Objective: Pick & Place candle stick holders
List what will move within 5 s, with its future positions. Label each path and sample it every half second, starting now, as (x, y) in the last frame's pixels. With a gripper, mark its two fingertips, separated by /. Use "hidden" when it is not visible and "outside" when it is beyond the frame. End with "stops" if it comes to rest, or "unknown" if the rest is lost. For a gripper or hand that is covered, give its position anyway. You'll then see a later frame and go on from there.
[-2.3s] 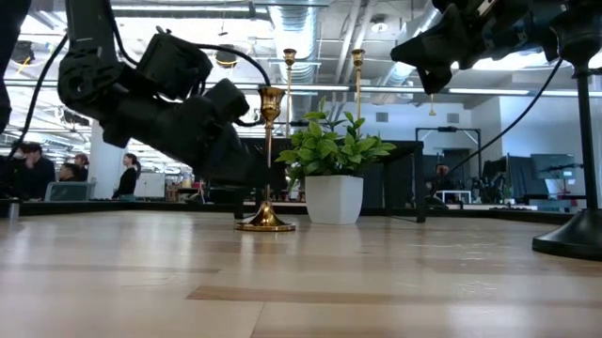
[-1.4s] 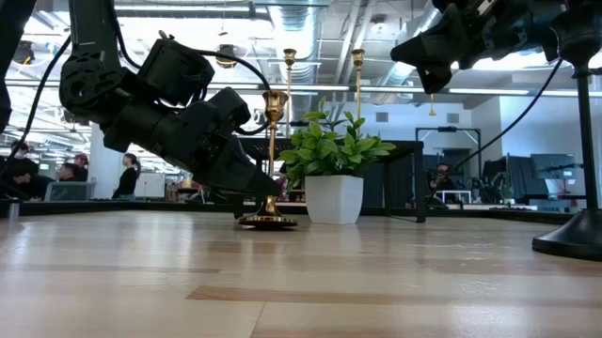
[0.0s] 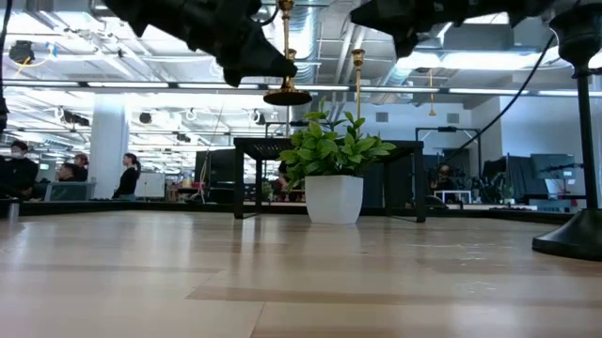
short gold candlestick holder: (287, 52) (294, 43) (303, 59) (308, 57) (310, 53) (312, 50) (314, 48) (315, 48) (320, 57) (323, 79) (323, 102)
robot's left gripper: (292, 70)/(292, 69) (299, 61)/(299, 60) (309, 87)/(310, 87) (313, 80)/(313, 80) (317, 73)/(317, 73) (320, 68)/(320, 68) (318, 72)/(318, 72) (316, 75)/(318, 72) (314, 71)/(319, 65) (291, 49)/(296, 42) (283, 58)/(287, 52)
robot's right gripper: (351, 19)/(351, 19) (319, 26)/(319, 26) (309, 39)/(311, 45) (312, 45)/(318, 52) (311, 42)/(316, 50) (297, 45)/(300, 51) (306, 39)/(306, 39) (306, 39)/(306, 39) (312, 54)/(312, 54) (320, 68)/(320, 68) (315, 103)/(315, 103)

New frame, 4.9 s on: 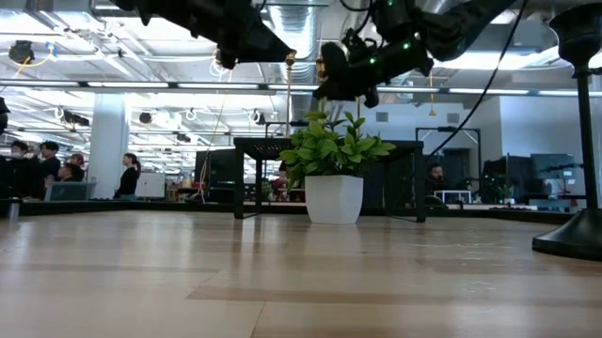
robot's left gripper: (283, 58)/(286, 52) (283, 58)/(286, 52) (283, 58)/(286, 52) (283, 58)/(286, 52) (283, 58)/(286, 52) (268, 72)/(269, 68) (271, 62)/(271, 59) (273, 60)/(273, 57) (275, 71)/(275, 68) stops
robot's right gripper: (315, 95)/(315, 95) (317, 108)/(317, 108) (318, 110)/(318, 110) (318, 108)/(326, 111) (328, 83)/(336, 96) (387, 49)/(383, 65) (413, 23)/(408, 32) (481, 53)/(478, 59) (538, 22)/(538, 22) (593, 85)/(593, 85) outside

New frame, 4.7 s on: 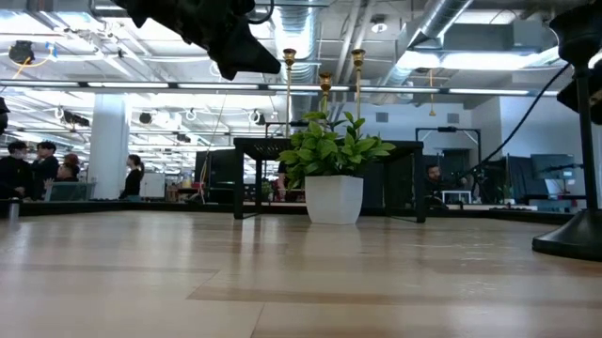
black candlestick holder: (584, 133) (584, 133) (584, 133) (584, 133) (583, 114) (568, 72) (499, 55) (436, 41) (397, 57) (376, 89) (370, 100)
robot's right gripper: outside outside/(589, 120) (593, 112)/(550, 137) (593, 113)/(554, 137) (575, 111)/(568, 116) (535, 41)/(534, 42) (478, 13)/(478, 13) (425, 19)/(425, 19) (390, 46)/(390, 46) (365, 83)/(365, 83) (365, 93)/(365, 93)

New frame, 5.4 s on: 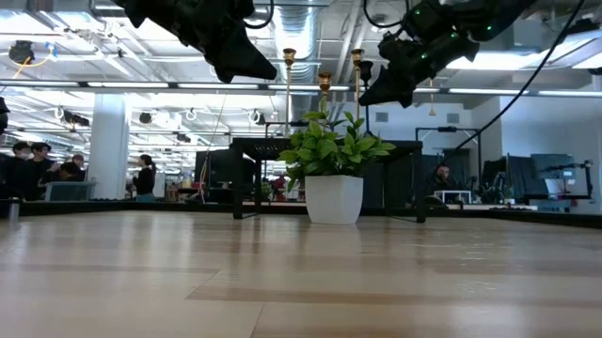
robot's left gripper: (272, 75)/(272, 73) (272, 75)/(272, 73) (272, 75)/(272, 73) (269, 64)/(269, 62) (245, 9)/(245, 9) outside (154, 9)/(154, 9) (124, 40)/(124, 40) (69, 66)/(69, 66) (31, 88)/(30, 88) outside
robot's right gripper: (360, 104)/(360, 104) (364, 104)/(365, 105) (373, 94)/(377, 104) (399, 41)/(399, 42) (406, 17)/(406, 17) (423, 18)/(423, 18) (441, 21)/(441, 21) (444, 40)/(444, 40) (443, 34)/(443, 34) stops

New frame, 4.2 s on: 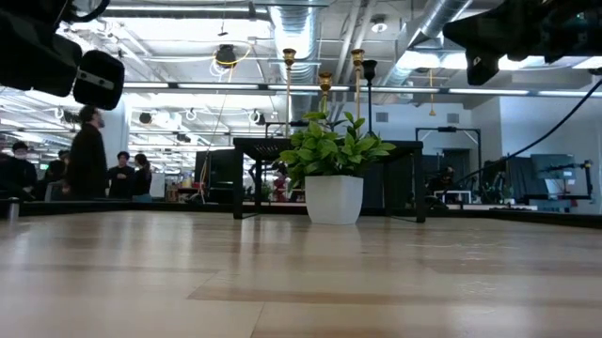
black candlestick holder: hidden hidden hidden hidden hidden hidden hidden hidden (68, 86) (195, 62) (262, 53)
robot's left gripper: (66, 68)/(66, 68) outside outside outside outside outside outside outside (43, 72)/(38, 71) (208, 50)/(208, 49) (270, 54)/(271, 53)
robot's right gripper: (443, 31)/(443, 31) (443, 32)/(443, 32) (443, 32)/(443, 32) (443, 32)/(443, 32) (443, 32)/(443, 32) (443, 32)/(443, 32) (443, 32)/(443, 32) (443, 32)/(443, 32) (443, 38)/(443, 38) (445, 50)/(445, 50) (446, 58)/(446, 58)

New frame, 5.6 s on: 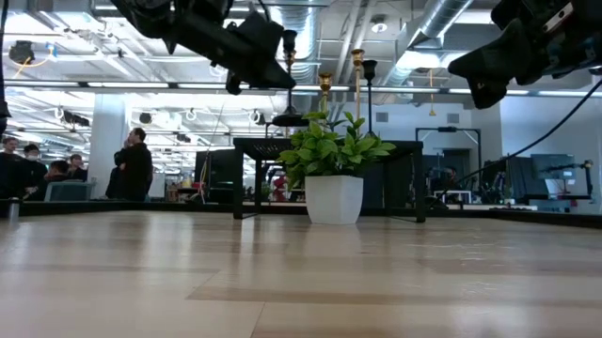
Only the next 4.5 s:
black candlestick holder: (290, 79) (283, 90) (284, 96) (286, 101) stops
robot's left gripper: (292, 85)/(293, 85) (285, 97)/(286, 97) (287, 107)/(288, 106) (289, 112)/(290, 111) (287, 113)/(287, 113) (287, 114)/(287, 114) (284, 117)/(288, 115) (280, 117)/(289, 115) (279, 101)/(290, 96) (270, 68)/(274, 61)
robot's right gripper: (448, 69)/(448, 69) (449, 73)/(449, 73) (449, 73)/(449, 73) (450, 75)/(450, 75) (450, 78)/(450, 78) (450, 78)/(450, 78) (450, 78)/(450, 78) (451, 79)/(451, 79) stops

